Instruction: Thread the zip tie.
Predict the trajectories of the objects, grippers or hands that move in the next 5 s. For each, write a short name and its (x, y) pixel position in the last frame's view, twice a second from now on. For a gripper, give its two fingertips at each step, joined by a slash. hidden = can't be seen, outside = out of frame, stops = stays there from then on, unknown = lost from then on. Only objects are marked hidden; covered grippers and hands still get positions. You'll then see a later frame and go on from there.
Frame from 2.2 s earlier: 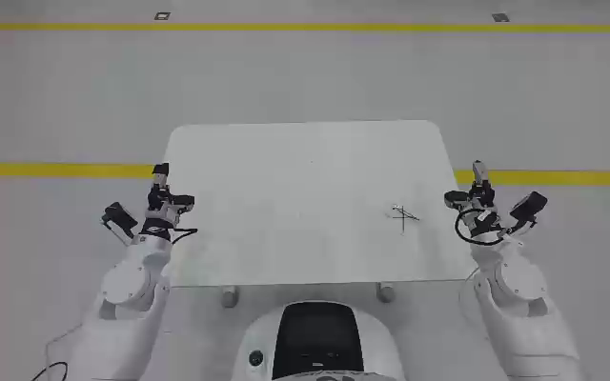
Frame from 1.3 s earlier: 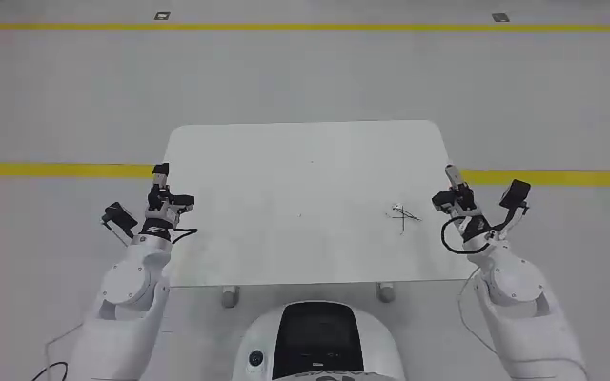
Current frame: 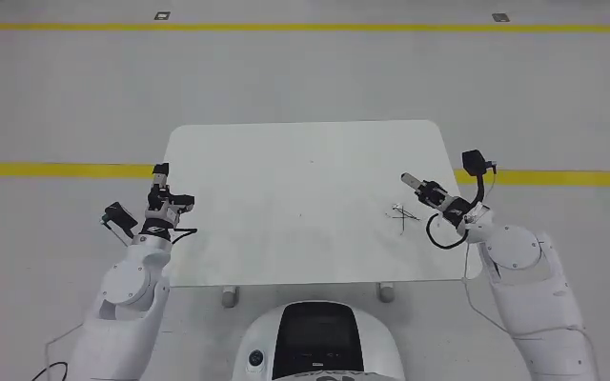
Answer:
robot's right gripper: (401, 175)/(423, 190) (378, 190)/(412, 189) (376, 196)/(415, 187) (379, 203)/(420, 186) (376, 228)/(410, 198) (372, 231)/(405, 198) (371, 239)/(401, 202) (375, 236)/(404, 198) (391, 239)/(420, 202) (387, 243)/(414, 204) (388, 244)/(414, 205)

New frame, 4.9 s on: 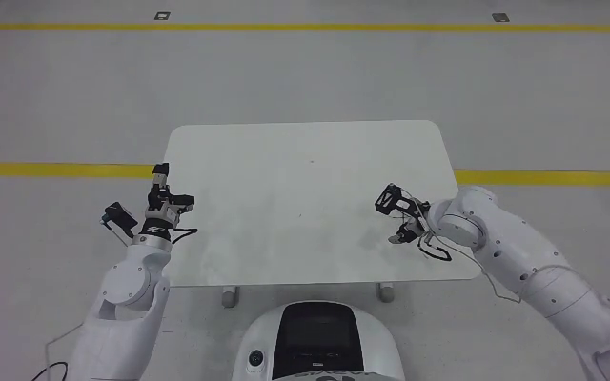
robot's right gripper: (388, 244)/(414, 205) (394, 237)/(422, 199) (393, 236)/(421, 199) (392, 236)/(419, 197) (393, 229)/(415, 185) (398, 227)/(417, 183) (393, 230)/(410, 185) (389, 234)/(407, 190) (389, 234)/(407, 190) (393, 229)/(409, 183) (391, 238)/(408, 193)

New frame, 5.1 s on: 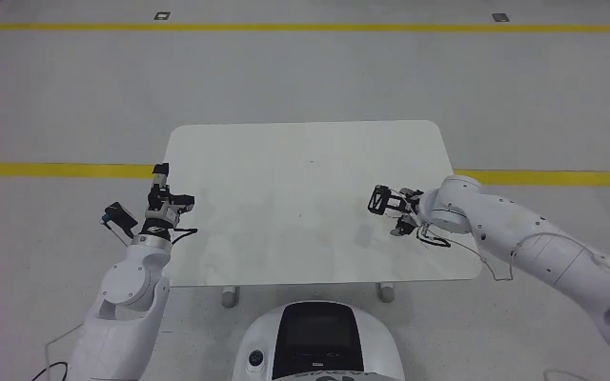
robot's right gripper: (391, 238)/(408, 193) (395, 230)/(417, 189) (399, 221)/(410, 201) (400, 217)/(400, 217) (394, 229)/(399, 218) (395, 224)/(400, 215) (392, 226)/(400, 214) (396, 221)/(397, 220) (395, 219)/(397, 217) (396, 224)/(400, 217) (394, 228)/(404, 213)

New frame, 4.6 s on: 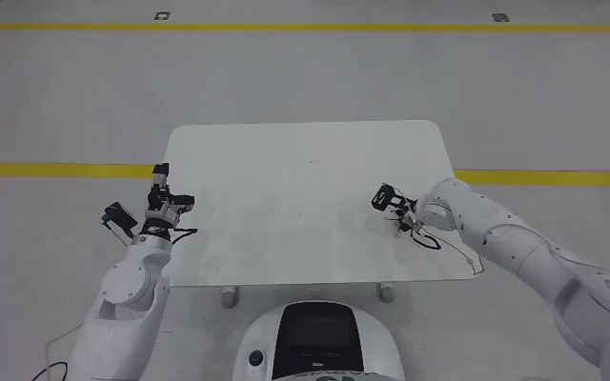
black zip tie: (400, 221) (399, 220) (398, 220) (399, 218) (399, 213) (402, 209) (406, 205) (406, 203) (404, 203) (404, 199) (403, 190)
robot's right gripper: (396, 224)/(401, 218) (394, 228)/(404, 213) (394, 228)/(401, 218) (398, 221)/(398, 221) (396, 215)/(396, 215) (399, 209)/(399, 208) (406, 207)/(407, 206) (404, 199)/(404, 199) (400, 204)/(401, 204) (397, 196)/(398, 195) (391, 194)/(392, 193)

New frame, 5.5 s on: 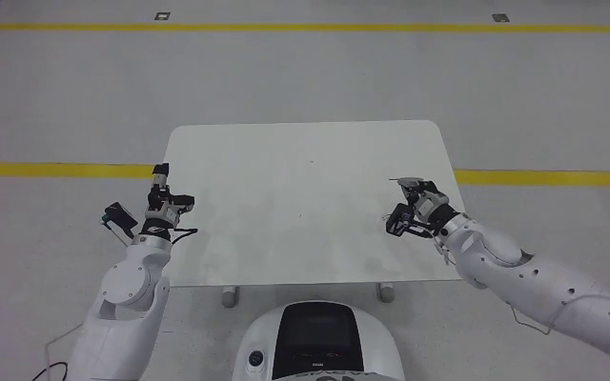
black zip tie: (402, 180) (405, 178) (408, 180) (408, 181) (405, 180) (405, 181) (404, 182) (396, 187) (396, 181) (393, 184) (391, 188)
robot's left gripper: (185, 198)/(162, 165) (185, 198)/(162, 165) (185, 198)/(162, 165) (185, 198)/(162, 165) (185, 198)/(162, 165) (249, 201)/(253, 174) (261, 205)/(275, 182) (290, 224)/(316, 205) (311, 224)/(333, 195) (319, 223)/(343, 196) (334, 223)/(357, 192)
robot's right gripper: (400, 179)/(400, 178) (397, 178)/(397, 177) (402, 180)/(402, 180) (400, 183)/(400, 183) (401, 179)/(402, 178) (401, 181)/(401, 181) (401, 182)/(401, 181) (392, 186)/(392, 186) (393, 180)/(393, 180) (391, 182)/(391, 182) (387, 190)/(388, 189)

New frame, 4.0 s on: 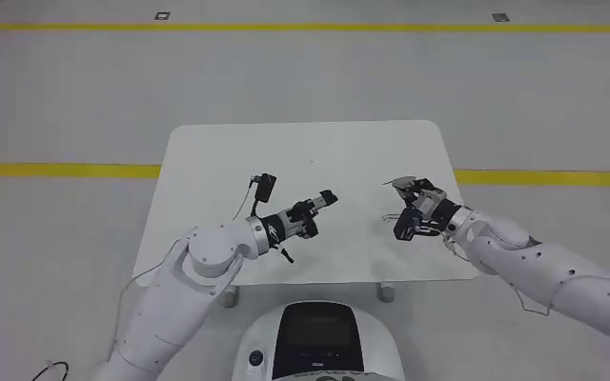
black zip tie: (396, 181) (393, 184) (391, 188) (389, 191) (384, 193) stops
robot's left gripper: (311, 224)/(333, 195) (319, 223)/(343, 196) (334, 223)/(357, 192) (339, 229)/(360, 194) (355, 226)/(372, 184) (356, 221)/(371, 179) (358, 217)/(371, 181) (372, 197)/(372, 197) (372, 198)/(373, 195) (370, 200)/(374, 189) (372, 195)/(374, 190)
robot's right gripper: (393, 180)/(393, 180) (391, 182)/(391, 182) (387, 190)/(388, 189) (383, 191)/(383, 191) stops

